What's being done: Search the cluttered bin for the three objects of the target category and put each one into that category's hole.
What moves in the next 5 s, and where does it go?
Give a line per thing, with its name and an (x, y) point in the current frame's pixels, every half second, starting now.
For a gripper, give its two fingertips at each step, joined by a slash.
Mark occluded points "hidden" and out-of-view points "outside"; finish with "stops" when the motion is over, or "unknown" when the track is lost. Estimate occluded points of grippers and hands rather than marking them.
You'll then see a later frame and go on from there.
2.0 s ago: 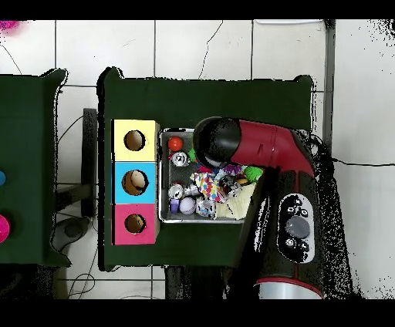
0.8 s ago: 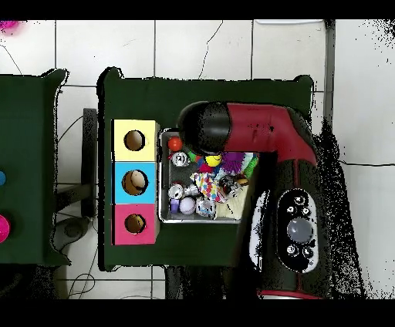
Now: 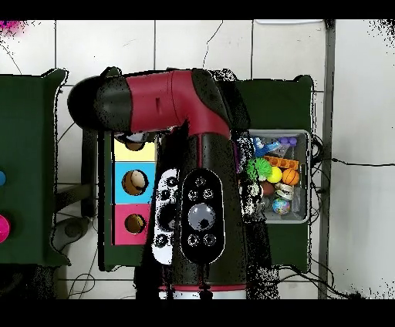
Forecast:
gripper: (169, 115)/(171, 116) (166, 116)/(168, 117) (161, 123)/(164, 124) (157, 125)/(159, 126) (153, 134)/(156, 135) (151, 140)/(154, 141) (150, 149)/(152, 149) (141, 163)/(143, 164) (130, 173)/(132, 174) (136, 177)/(139, 178) (144, 178)/(146, 179)

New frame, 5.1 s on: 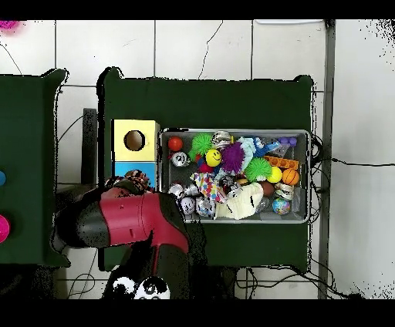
small orange toy block: (140, 179) (146, 180) (151, 181) (150, 190) (145, 196) (140, 203) (140, 210) (139, 218) (134, 223) (132, 224) (134, 217)
gripper: (145, 179)/(148, 180) (152, 178)/(154, 178) (155, 176)/(157, 177) (156, 187)/(158, 188) (150, 193)/(152, 194) (141, 200)/(143, 200) (144, 209)/(147, 209) (144, 215)/(146, 215) (137, 221)/(139, 222) (138, 219)/(140, 220) (140, 213)/(142, 213)

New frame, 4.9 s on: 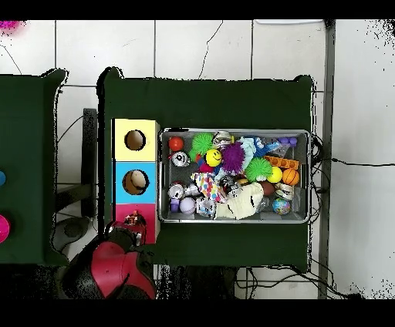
gripper: (140, 214)/(142, 214) (147, 209)/(149, 209) (147, 208)/(149, 209) (146, 208)/(149, 209) (145, 208)/(148, 209) (146, 209)/(149, 210) (142, 213)/(148, 215) (139, 213)/(146, 215) stops

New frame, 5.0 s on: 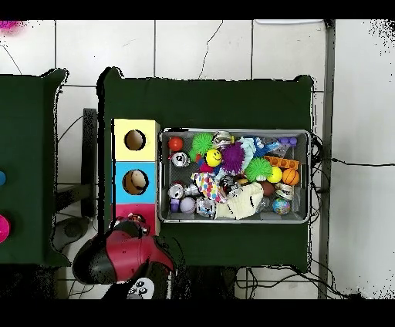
gripper: (138, 213)/(146, 215) (138, 213)/(146, 215) (138, 215)/(145, 217) (136, 216)/(144, 219) (136, 217)/(144, 219) (136, 216)/(145, 219) (134, 210)/(146, 214) (132, 203)/(144, 206) (134, 200)/(146, 204) (133, 196)/(146, 200) (131, 193)/(144, 197)

